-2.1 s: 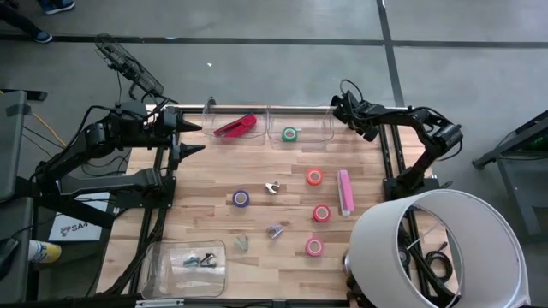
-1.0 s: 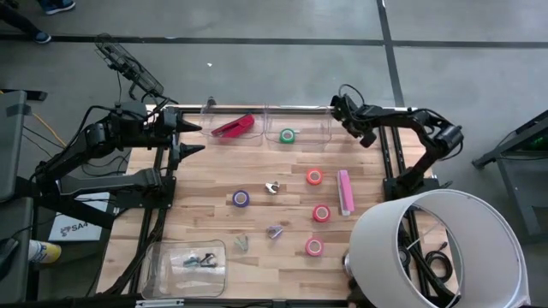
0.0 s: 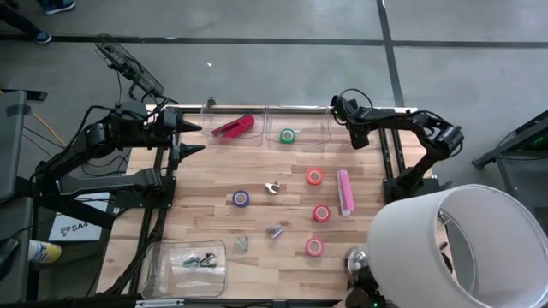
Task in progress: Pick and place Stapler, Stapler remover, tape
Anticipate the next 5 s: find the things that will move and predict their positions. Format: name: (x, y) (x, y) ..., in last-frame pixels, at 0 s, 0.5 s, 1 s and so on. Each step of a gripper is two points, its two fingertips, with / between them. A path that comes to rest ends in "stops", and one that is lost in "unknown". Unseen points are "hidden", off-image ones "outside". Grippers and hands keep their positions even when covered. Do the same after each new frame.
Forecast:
lamp with white shade: (455, 251) (445, 252) (443, 253) (447, 251) (449, 249) (443, 252) (442, 253) (446, 250) (450, 248) (444, 253) (443, 253)
robot's right gripper: (352, 118)/(356, 129) (353, 116)/(358, 127) (352, 115)/(357, 125) (355, 115)/(359, 123) (357, 116)/(359, 121) (358, 119)/(358, 119) (355, 120)/(355, 120) (352, 115)/(352, 115) (356, 113)/(356, 113) (356, 128)/(356, 128) (353, 141)/(353, 141)

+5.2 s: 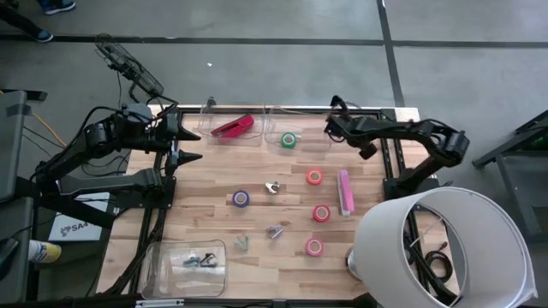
robot's right gripper: (358, 132)/(358, 132) (355, 118)/(356, 120) (352, 117)/(358, 129) (352, 117)/(357, 129) (353, 119)/(357, 127) (354, 122)/(355, 124) (354, 125)/(354, 125) (346, 129)/(346, 129) (354, 121)/(354, 121) (367, 132)/(370, 132) (365, 136)/(379, 129)

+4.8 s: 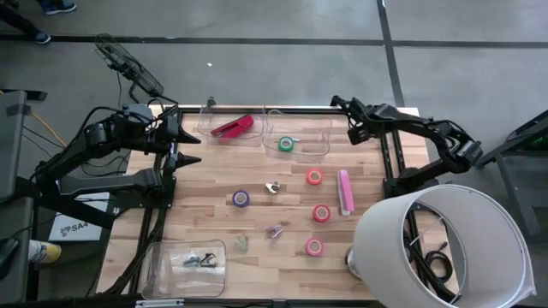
robot's left gripper: (201, 143)/(202, 160) (201, 142)/(202, 159) (201, 142)/(202, 159) (201, 142)/(202, 159) (201, 141)/(202, 158) (203, 140)/(204, 157) (205, 134)/(206, 151) stops
robot's right gripper: (369, 134)/(380, 130) (366, 135)/(379, 128) (357, 131)/(370, 126) (352, 134)/(366, 129) (350, 130)/(364, 127) (338, 142)/(349, 137) (338, 141)/(350, 138) (348, 119)/(362, 120) (356, 114)/(369, 121) (352, 115)/(365, 121) (343, 127)/(356, 130)

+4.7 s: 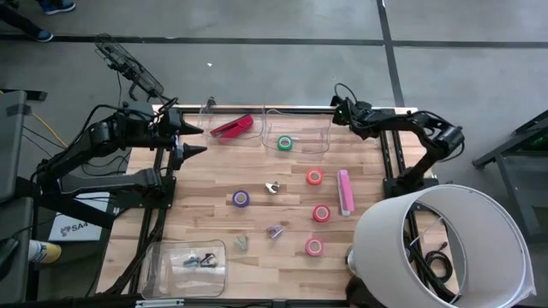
robot's left gripper: (204, 132)/(207, 148) (204, 132)/(207, 149) (204, 132)/(207, 149) (204, 133)/(207, 149) (204, 133)/(207, 149) (204, 133)/(207, 149) (204, 132)/(207, 149) (204, 130)/(208, 147) (204, 130)/(208, 147) (205, 130)/(209, 145) (236, 121)/(239, 135)
robot's right gripper: (348, 119)/(361, 124) (341, 133)/(354, 134) (342, 129)/(356, 130) (339, 129)/(352, 128) (336, 134)/(348, 131) (343, 132)/(349, 130) (346, 132)/(348, 132) (350, 120)/(352, 120) (324, 111)/(325, 111) (301, 123)/(302, 122) (298, 126)/(298, 124)

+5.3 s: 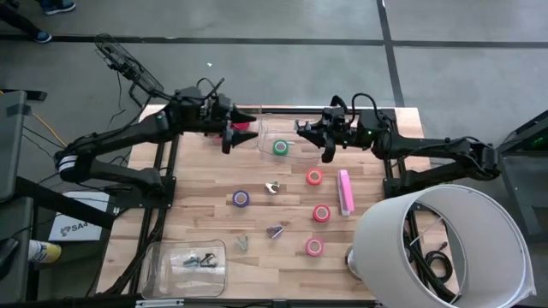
grey staple remover: (298, 126) (297, 139) (290, 143) (284, 147) (278, 146) (277, 140) (279, 138) (281, 137) stops
robot's left gripper: (257, 120)/(258, 134) (270, 125)/(267, 140) (280, 127)/(276, 142) (284, 137)/(279, 153) (283, 143)/(277, 158) (284, 137)/(280, 151) (283, 134)/(283, 142) stops
robot's right gripper: (296, 131)/(296, 130) (297, 142)/(296, 141) (291, 149)/(290, 148) (282, 151)/(281, 149) (277, 149)/(276, 148) (273, 141)/(273, 140) (272, 137)/(272, 136) (272, 137)/(272, 136) (272, 138)/(272, 135) (273, 142)/(272, 139) (273, 148)/(271, 141)

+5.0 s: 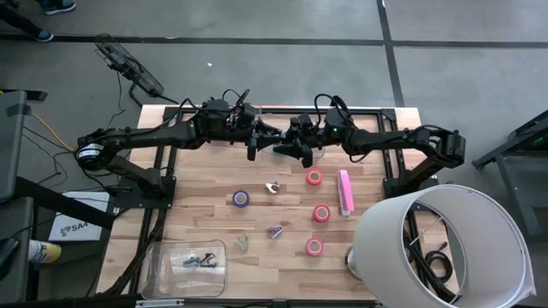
grey staple remover: (283, 136) (270, 142) (258, 148) hidden hidden hidden hidden hidden hidden hidden (183, 263)
robot's left gripper: (282, 133)/(283, 139) (280, 135)/(281, 141) (261, 142)/(262, 148) (228, 178)/(228, 183) (205, 213)/(206, 219) (191, 238)/(193, 245) (186, 253)/(189, 262) (176, 260)/(178, 269) (175, 257)/(177, 270) (171, 253)/(178, 267) (186, 216)/(194, 227)
robot's right gripper: (273, 148)/(271, 141) (278, 158)/(275, 149) (281, 164)/(278, 155) (288, 167)/(285, 158) (290, 179)/(288, 169) (290, 179)/(288, 168) (291, 179)/(289, 168) (291, 179)/(289, 168) (291, 178)/(290, 167) (291, 180)/(289, 166) (281, 188)/(281, 174)

